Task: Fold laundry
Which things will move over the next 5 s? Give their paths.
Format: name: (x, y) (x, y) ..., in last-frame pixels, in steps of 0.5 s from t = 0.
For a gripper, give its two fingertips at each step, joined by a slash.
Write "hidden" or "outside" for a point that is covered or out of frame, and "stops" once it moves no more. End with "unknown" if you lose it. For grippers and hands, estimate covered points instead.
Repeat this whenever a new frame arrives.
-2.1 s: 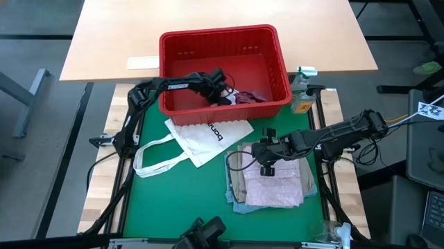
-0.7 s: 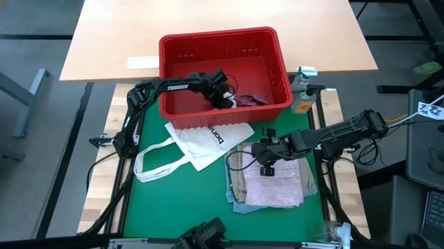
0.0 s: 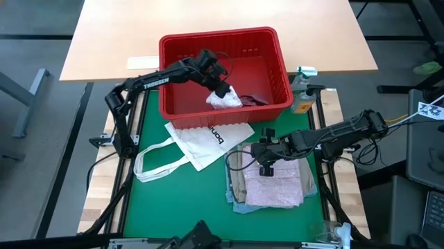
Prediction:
white cloth garment: (224, 100) (222, 98) (221, 96) (201, 147) (198, 174) (199, 185) (206, 175) (207, 178) stops
robot's left gripper: (230, 92)/(230, 92) (233, 81)/(233, 81) (225, 83)/(225, 83) (213, 132)/(213, 132) (205, 167)/(205, 167) (206, 177)/(206, 177) (210, 161)/(211, 162) (211, 147)/(214, 152) (207, 176)/(208, 182) (190, 178)/(193, 185) (189, 180)/(193, 185)
robot's right gripper: (255, 156)/(255, 149) (255, 156)/(255, 149) (255, 156)/(255, 149) (254, 156)/(255, 149) (254, 156)/(255, 149) (241, 166)/(242, 159) (245, 186)/(244, 179) (245, 192)/(245, 184) stops

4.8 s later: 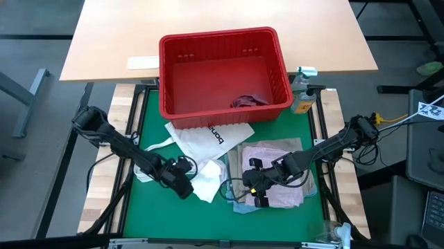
white cloth garment: (207, 180) (209, 180) (210, 180) (214, 176) (217, 173) (218, 172) stops
robot's left gripper: (187, 179)/(191, 184) (192, 184)/(195, 189) (212, 189)/(212, 189) (221, 170)/(221, 170) (227, 159)/(227, 159) (228, 156)/(228, 156) (228, 159)/(228, 159) (228, 161)/(228, 161) (227, 164)/(227, 169) (213, 165)/(213, 171) (199, 180)/(199, 186)
robot's right gripper: (245, 192)/(244, 184) (245, 192)/(244, 184) (238, 195)/(237, 187) (226, 185)/(227, 177) (227, 171)/(229, 163) (229, 168)/(232, 160) (231, 162)/(234, 155) (232, 160)/(232, 159) (232, 165)/(232, 165) stops

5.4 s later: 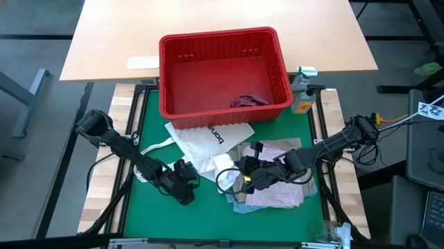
white cloth garment: (221, 171) (221, 171) (221, 171) (221, 172) (221, 176) (224, 196) (235, 215) (243, 222) (251, 229) (255, 224) (258, 210)
robot's left gripper: (197, 180)/(199, 186) (198, 174)/(202, 178) (200, 171)/(204, 175) (202, 167)/(205, 169) (201, 182)/(201, 182) (187, 208)/(187, 208) (188, 211)/(188, 211) (197, 215)/(197, 215) (211, 227)/(211, 227) (220, 199)/(220, 199) (225, 174)/(225, 174)
robot's right gripper: (234, 163)/(234, 163) (234, 163)/(234, 163) (234, 163)/(234, 163) (234, 163)/(234, 163) (235, 164)/(235, 164) (251, 182)/(251, 182) (280, 218)/(280, 218) (293, 240)/(293, 240) outside (299, 226)/(299, 226) (299, 183)/(299, 183)

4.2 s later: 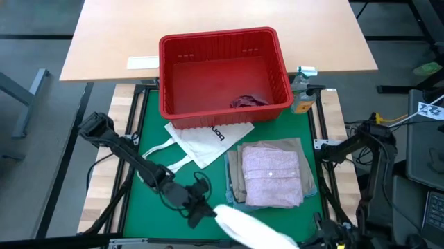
white cloth garment: (254, 232) (256, 218) (259, 205) (261, 191) stops
robot's left gripper: (216, 217)/(216, 217) (223, 188)/(223, 188) (226, 164)/(226, 164) (226, 156)/(227, 157) (225, 156)/(227, 161) (225, 158)/(227, 163) (225, 158)/(227, 163) (225, 158)/(227, 163) (225, 158)/(227, 163) (225, 158)/(227, 163) (224, 169)/(224, 173)
robot's right gripper: outside (296, 206)/(297, 206) (296, 178)/(297, 178) (298, 170)/(298, 170) (297, 173)/(301, 168) (298, 183)/(303, 175) (298, 190)/(300, 180) (297, 186)/(297, 177) (295, 182)/(297, 174) (290, 168)/(291, 167) (288, 161)/(289, 161)

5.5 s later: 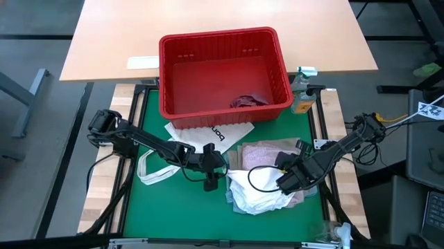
robot's left gripper: (225, 165)/(225, 175) (229, 168)/(229, 174) (219, 168)/(219, 168) stops
robot's right gripper: (289, 162)/(289, 161) (289, 162)/(289, 161) (289, 163)/(289, 162) (289, 162)/(289, 162) (287, 163)/(290, 158) (290, 172)/(292, 167) (279, 210)/(278, 203) (280, 223)/(277, 217) (277, 221)/(274, 215) (277, 214)/(273, 209) (272, 212)/(268, 207)

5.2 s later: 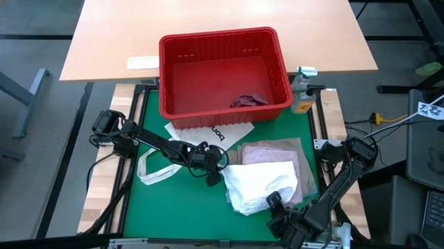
robot's left gripper: (219, 162)/(222, 169) (219, 162)/(222, 169) (220, 162)/(222, 169) (221, 163)/(223, 169) (219, 172)/(220, 178) (216, 179)/(216, 186) (225, 200)/(224, 208) (233, 212)/(231, 220) (236, 206)/(235, 215) stops

